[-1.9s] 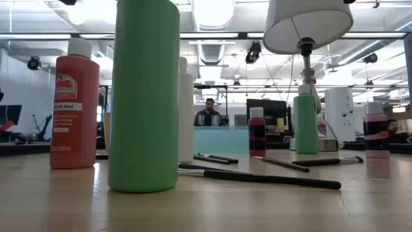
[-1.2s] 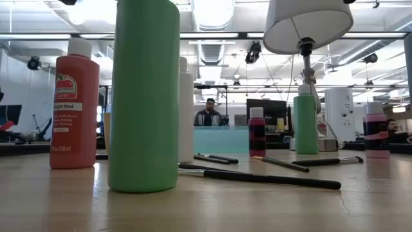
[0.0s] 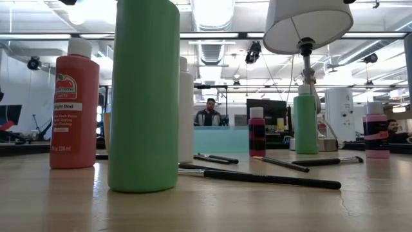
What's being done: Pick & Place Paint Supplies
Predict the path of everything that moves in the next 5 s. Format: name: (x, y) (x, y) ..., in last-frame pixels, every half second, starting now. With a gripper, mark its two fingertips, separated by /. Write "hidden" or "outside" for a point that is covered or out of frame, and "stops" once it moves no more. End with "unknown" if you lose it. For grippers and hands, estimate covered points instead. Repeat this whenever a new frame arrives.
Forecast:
robot's left gripper: outside outside outside outside outside outside outside outside outside (120, 4)/(119, 3) (123, 9)/(122, 7)
robot's right gripper: outside outside outside outside outside (310, 27)/(308, 35) (309, 51)/(314, 58) (316, 59)/(322, 65) (308, 55)/(316, 62) stops

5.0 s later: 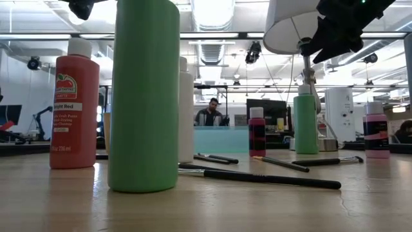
green paint bottle with white cap: (306, 121) (306, 121) (306, 121) (306, 121) (306, 121) (306, 121) (305, 121) (305, 121) (305, 121) (302, 117) (290, 97)
robot's right gripper: (304, 55)/(313, 62) (300, 55)/(314, 63) (299, 72)/(312, 77) (296, 74)/(313, 81) (296, 89)/(313, 91) (294, 92)/(308, 94) (296, 95)/(305, 96) (297, 95)/(304, 96) (298, 95)/(304, 96) (294, 90)/(300, 91) (284, 68)/(290, 69)

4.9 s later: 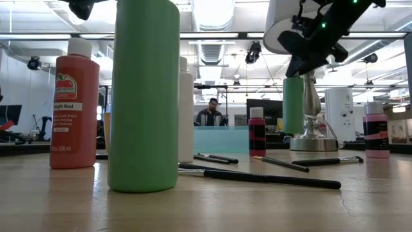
green paint bottle with white cap: (294, 102) (276, 79) (250, 82) (239, 91) (239, 102) (239, 113) (238, 121) (238, 124) stops
robot's right gripper: (286, 73)/(292, 74) (273, 51)/(279, 52) (244, 53)/(250, 53) (230, 72)/(237, 72) (234, 87)/(241, 87) (236, 94)/(242, 95) (236, 103)/(242, 103) (238, 105)/(243, 106) (236, 100)/(242, 101) (235, 108)/(241, 109) (231, 108)/(242, 109)

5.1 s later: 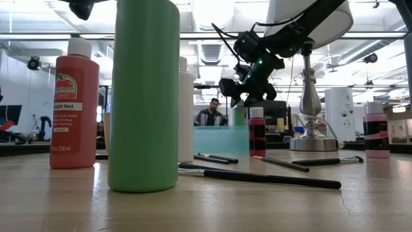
robot's right gripper: (231, 108)/(242, 109) (230, 100)/(243, 101) (228, 93)/(240, 92) (214, 76)/(224, 75) (194, 42)/(203, 43) outside outside outside outside outside outside

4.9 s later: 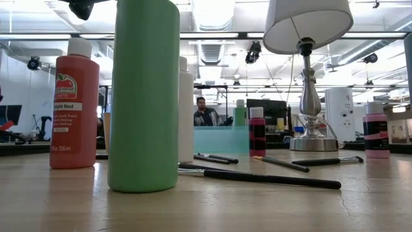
dark gray paint bottle: (411, 84) (411, 84) (411, 84) (411, 84) (410, 85) (409, 85) (406, 50) (295, 38) (244, 43) (236, 72) (223, 95)
robot's right gripper: outside outside outside outside/(411, 33) outside/(409, 38) outside outside outside (242, 9)/(246, 12) (238, 45)/(243, 48) (221, 69)/(226, 70)

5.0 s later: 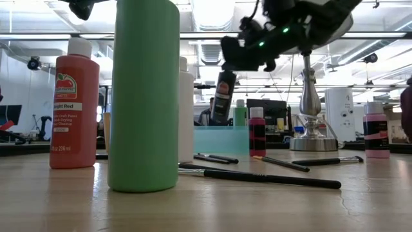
dark gray paint bottle: (223, 95) (217, 106) (224, 114) (224, 118) (223, 123) stops
robot's right gripper: (221, 69)/(226, 70) (215, 83)/(220, 84) (222, 91)/(227, 91) (222, 96)/(227, 97) (217, 102)/(222, 102) (219, 105)/(224, 105) (217, 104)/(226, 105) (215, 87)/(224, 88) (214, 53)/(218, 54) (250, 17)/(250, 17) (315, 12)/(315, 13)

